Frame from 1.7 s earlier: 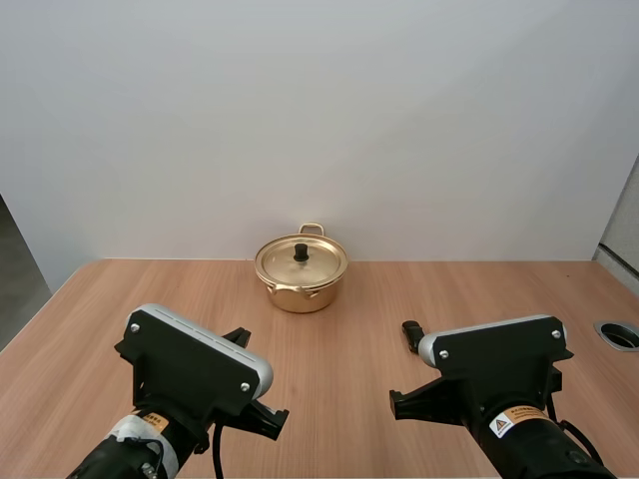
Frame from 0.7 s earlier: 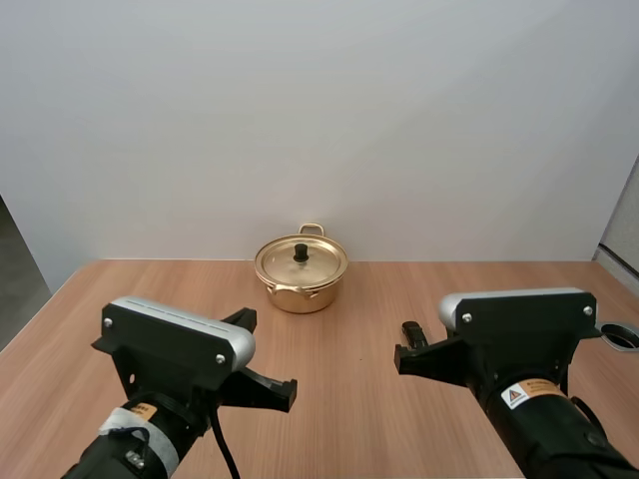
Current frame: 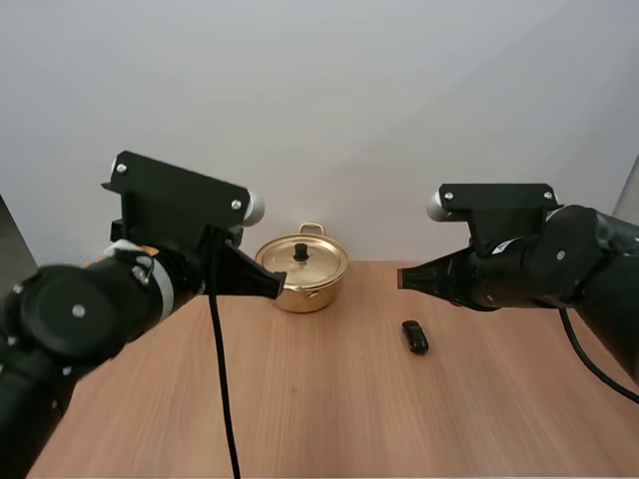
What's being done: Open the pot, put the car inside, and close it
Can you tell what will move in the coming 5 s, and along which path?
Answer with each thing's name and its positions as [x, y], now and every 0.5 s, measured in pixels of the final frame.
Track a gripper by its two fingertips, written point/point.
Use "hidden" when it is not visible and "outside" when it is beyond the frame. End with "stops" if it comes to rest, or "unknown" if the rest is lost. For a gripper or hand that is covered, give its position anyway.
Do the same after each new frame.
gold pot lid with black knob: [302, 260] [302, 260] [302, 260] [302, 260] [302, 260] [301, 256] [300, 245] [303, 189] [276, 122] [271, 86] [274, 60]
black toy car: [415, 337] [415, 337] [415, 337] [415, 337] [415, 337] [415, 337] [415, 337] [415, 335] [416, 280] [367, 271] [305, 277]
robot's left gripper: [238, 237]/[238, 237] [263, 185]/[269, 187] [295, 197]/[323, 208] [298, 242]/[324, 253] [300, 242]/[324, 252] [299, 247]/[319, 256] [299, 233]/[312, 238] [302, 169]/[316, 175] [281, 118]/[298, 124] [277, 33]/[298, 35] [264, 38]/[285, 41]
robot's right gripper: [449, 281]/[449, 281] [439, 272]/[465, 268] [418, 290]/[454, 283] [417, 292]/[454, 284] [417, 292]/[454, 285] [415, 300]/[452, 293] [413, 337]/[447, 330] [411, 343]/[431, 339] [408, 310]/[428, 307] [320, 242]/[337, 235] [298, 275]/[321, 264]

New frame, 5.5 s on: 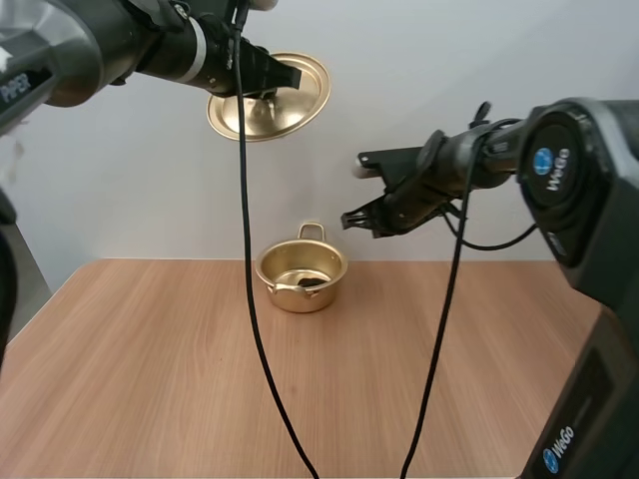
gold pot lid with black knob: [269, 97] [294, 193] [296, 235] [297, 252] [296, 246] [301, 257] stops
robot's left gripper: [261, 81]/[279, 85] [293, 185]/[307, 188] [294, 222]/[308, 226] [295, 240]/[308, 243] [297, 231]/[310, 236] [290, 228]/[316, 237] [270, 182]/[270, 182] [290, 199]/[290, 199] [243, 217]/[243, 217] [201, 297]/[201, 297] [209, 306]/[209, 306]
robot's right gripper: [379, 233]/[379, 233] [440, 236]/[440, 236] [438, 240]/[438, 240] [438, 240]/[438, 240] [436, 239]/[436, 239] [434, 244]/[434, 244] [433, 226]/[433, 226] [474, 219]/[474, 219] [461, 291]/[461, 291] [462, 320]/[462, 320] [447, 344]/[447, 344]

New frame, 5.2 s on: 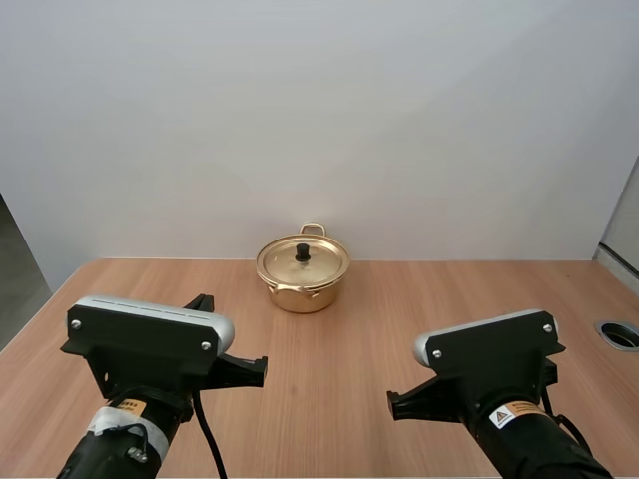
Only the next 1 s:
robot's left gripper: [208, 305]/[208, 305] [215, 340]/[216, 340] [206, 333]/[207, 333]

